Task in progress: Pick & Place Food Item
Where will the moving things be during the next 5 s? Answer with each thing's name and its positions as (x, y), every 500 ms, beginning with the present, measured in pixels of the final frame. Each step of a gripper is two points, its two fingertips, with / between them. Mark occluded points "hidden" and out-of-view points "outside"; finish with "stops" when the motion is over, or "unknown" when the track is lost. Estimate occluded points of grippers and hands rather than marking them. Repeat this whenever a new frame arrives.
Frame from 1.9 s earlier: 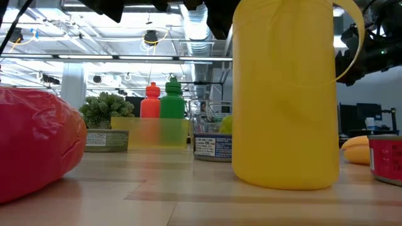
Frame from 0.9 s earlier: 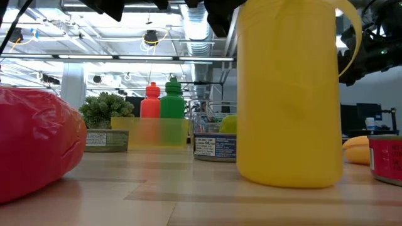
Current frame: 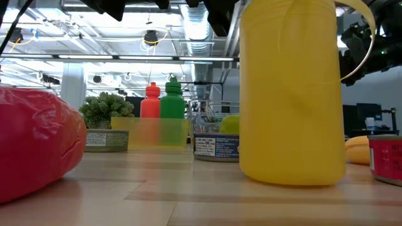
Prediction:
yellow bottle: (291, 77) (228, 46) (181, 41) (153, 70) (141, 96) (136, 112) (140, 112) stops
robot's left gripper: outside outside outside (156, 26)/(158, 24) (147, 50)/(149, 49) (138, 71)/(141, 70) (141, 73)/(143, 72) (142, 74)/(145, 73) (141, 74)/(147, 71) (144, 62)/(152, 57) (144, 51)/(150, 46)

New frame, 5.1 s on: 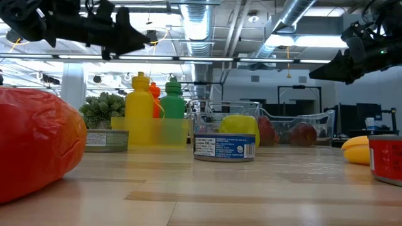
robot's left gripper: (144, 45)/(149, 40) (145, 23)/(146, 19) (144, 13)/(143, 8) outside outside outside outside outside outside outside outside

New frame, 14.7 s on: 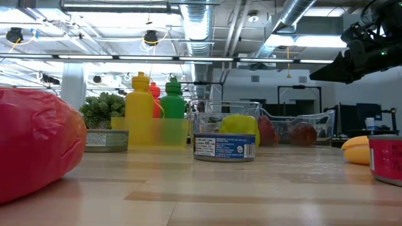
pink bottle: hidden hidden hidden hidden hidden hidden (6, 26) (9, 32) (4, 34) (10, 32) (25, 31)
robot's right gripper: (308, 72)/(309, 72) (308, 72)/(309, 72) (308, 71)/(309, 72) (308, 71)/(308, 72) (308, 71)/(309, 72) (308, 71)/(309, 72) (308, 71)/(309, 72) (308, 71)/(309, 72) (308, 71)/(309, 72) (306, 62)/(307, 64) (305, 16)/(304, 18)

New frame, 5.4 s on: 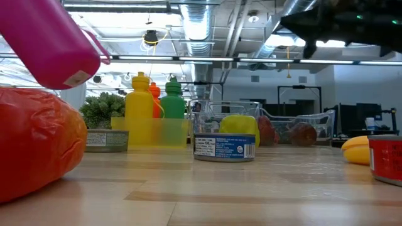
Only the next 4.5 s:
pink bottle: (39, 31) (38, 31) (63, 35) (83, 35) (93, 42) (103, 49) (130, 53) (154, 52) (154, 56) (153, 58)
robot's left gripper: outside outside outside outside outside outside (95, 7)/outside (112, 13)/(114, 6) (112, 14)/(113, 7) (112, 17)/(115, 1)
robot's right gripper: (279, 13)/(278, 14) outside outside outside outside outside outside/(106, 11) (105, 7)/(113, 25) (108, 14)/(113, 24) (108, 14)/(114, 24)

